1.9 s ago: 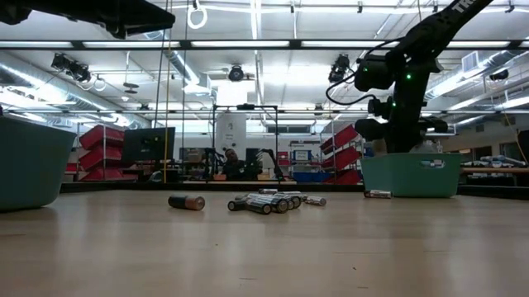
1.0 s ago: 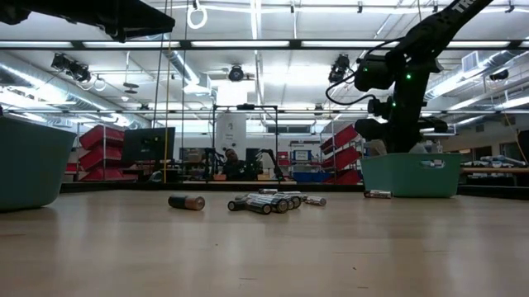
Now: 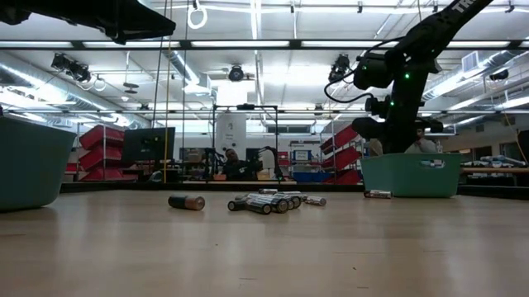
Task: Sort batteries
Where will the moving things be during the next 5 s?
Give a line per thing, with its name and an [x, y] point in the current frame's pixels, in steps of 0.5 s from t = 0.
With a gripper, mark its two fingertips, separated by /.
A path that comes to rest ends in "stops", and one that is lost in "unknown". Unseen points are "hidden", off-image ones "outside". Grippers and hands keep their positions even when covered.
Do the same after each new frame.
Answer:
robot's left gripper: [173, 31]/[175, 27] [173, 31]/[175, 27] [173, 31]/[175, 27] [173, 35]/[175, 29] [174, 40]/[175, 36] [175, 43]/[176, 38] [175, 44]/[177, 40] [177, 50]/[172, 43] [195, 76]/[185, 71] [206, 116]/[188, 116] [195, 159]/[173, 160]
robot's right gripper: [386, 162]/[391, 162] [385, 162]/[390, 161] [383, 161]/[390, 161] [360, 142]/[366, 142] [327, 118]/[331, 119] [325, 116]/[328, 118] [301, 88]/[302, 91] [289, 66]/[290, 70] [292, 62]/[293, 66] [303, 76]/[304, 80] [309, 81]/[309, 85]

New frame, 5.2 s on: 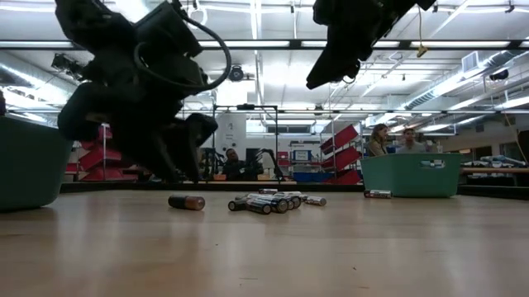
black and copper battery: [187, 202] [188, 202] [194, 202] [201, 201] [218, 159] [242, 102] [265, 52] [273, 38] [277, 37] stops
robot's left gripper: [196, 181]/[172, 182] [199, 199]/[175, 200] [198, 204]/[176, 206] [192, 204]/[190, 204] [204, 172]/[202, 173] [242, 71]/[241, 71] [257, 57]/[257, 57] [269, 49]/[269, 49] [275, 40]/[275, 40] stops
robot's right gripper: [309, 81]/[309, 85] [309, 81]/[309, 85] [309, 81]/[309, 85] [308, 80]/[308, 84] [297, 67]/[298, 71] [286, 37]/[286, 39] [285, 34]/[287, 39] [278, 24]/[281, 29] [281, 30]/[283, 34] [281, 31]/[283, 35] [283, 35]/[283, 36]

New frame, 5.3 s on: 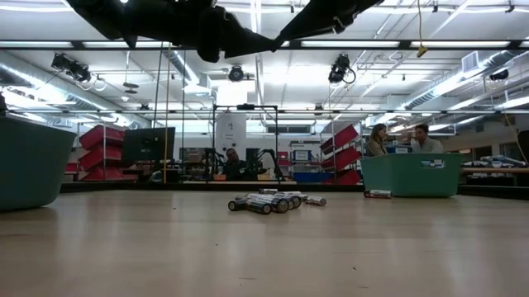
black and copper battery: [279, 41] [326, 67] [359, 89] [381, 110] [398, 126] hidden hidden hidden hidden hidden hidden
robot's left gripper: [274, 44]/[274, 45] [254, 79]/[259, 84] [248, 91]/[253, 95] [234, 100]/[240, 106] [234, 100]/[241, 106] [234, 99]/[241, 105] [237, 100]/[243, 106] [232, 123]/[232, 129] [241, 148]/[231, 155] [245, 191]/[231, 198] [245, 204]/[231, 209]
robot's right gripper: [284, 36]/[284, 37] [316, 58]/[318, 59] [380, 96]/[382, 96] [390, 121]/[392, 121] [392, 128]/[395, 128] [402, 159]/[405, 159] [403, 163]/[410, 164] [350, 109]/[354, 112] [330, 94]/[334, 97] stops

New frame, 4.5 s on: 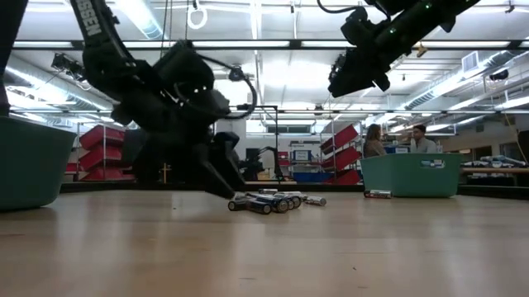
slim dark battery: [249, 200] [249, 200] [249, 200] [249, 200] [249, 200] [249, 200] [255, 164] [273, 94] [282, 35] [280, 21] [277, 15]
slim silver battery: [314, 200] [314, 200] [314, 200] [314, 200] [318, 200] [340, 200] [362, 199] [382, 198] [403, 198] [423, 197] [441, 196]
thick silver and black battery: [284, 200] [284, 200] [284, 200] [284, 200] [302, 200] [310, 200] stops
slim silver battery: [282, 203] [282, 203] [282, 203] [282, 203] [288, 203] [304, 203] stops
robot's left gripper: [245, 191]/[231, 198] [245, 204]/[231, 209] [239, 209]/[229, 212] [232, 215]/[225, 217] [230, 216]/[227, 217] [230, 214]/[228, 214] [235, 167]/[233, 167] [268, 95]/[267, 94] [274, 48]/[273, 47] [272, 30]/[272, 29] [271, 24]/[270, 23]
robot's right gripper: [329, 91]/[332, 95] [329, 91]/[332, 95] [329, 91]/[332, 95] [329, 91]/[332, 95] [328, 89]/[332, 93] [328, 89]/[332, 93] [327, 85]/[330, 89] [303, 47]/[303, 51] [279, 24]/[280, 27] [280, 2]/[281, 8] [280, 5]/[281, 10]

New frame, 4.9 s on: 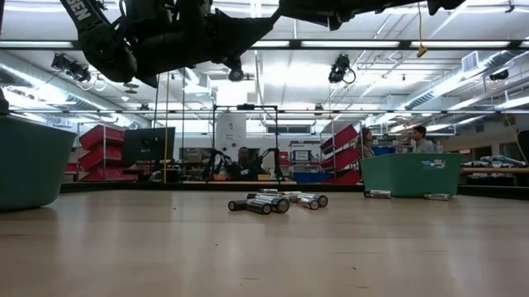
slim dark battery: [277, 15] [278, 16] [280, 24] [342, 64] [378, 107] [405, 149] hidden hidden hidden hidden hidden
slim silver battery: [437, 196] [455, 196] [461, 196] stops
robot's left gripper: [271, 24]/[270, 23] [271, 25]/[271, 24] [273, 33]/[271, 27] [273, 87]/[274, 80] [273, 85]/[274, 78] [273, 80]/[274, 73] [273, 83]/[274, 76] [272, 89]/[273, 82] [265, 117]/[265, 113] [233, 161]/[227, 154] [228, 157]/[221, 151]
robot's right gripper: [280, 5]/[281, 10] [280, 7]/[281, 9] [282, 13]/[282, 13] [342, 58]/[343, 58] [390, 109]/[391, 109] [401, 144]/[402, 144] [403, 167]/[406, 167] [397, 169]/[405, 169] [391, 166]/[401, 166] [377, 129]/[386, 132] [370, 119]/[377, 123]

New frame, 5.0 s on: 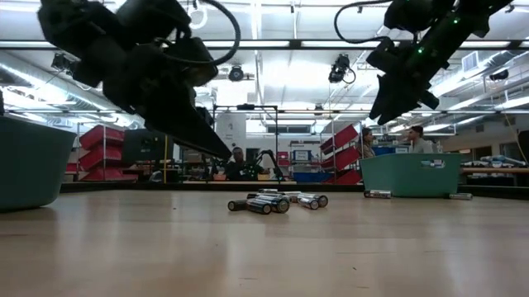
slim black battery: [240, 205] [240, 205] [240, 205] [240, 205] [240, 205] [240, 205] [240, 205] [240, 205] [240, 204] [243, 204] [254, 186]
robot's left gripper: [228, 157]/[221, 151] [229, 142]/[228, 140] [235, 179]/[236, 177] [232, 195]/[233, 195] [233, 194]/[234, 194] [234, 192]/[236, 192] [234, 192]/[235, 191] [237, 205]/[239, 206] [233, 210]/[237, 212] [233, 210]/[233, 210] [245, 190]/[246, 190]
robot's right gripper: [370, 119]/[377, 123] [370, 117]/[376, 121] [370, 116]/[375, 120] [369, 115]/[375, 119] [369, 115]/[375, 119] [369, 115]/[375, 119] [369, 115]/[375, 119] [369, 115]/[374, 119] [369, 114]/[374, 119] [369, 115]/[374, 119] [363, 105]/[366, 110]

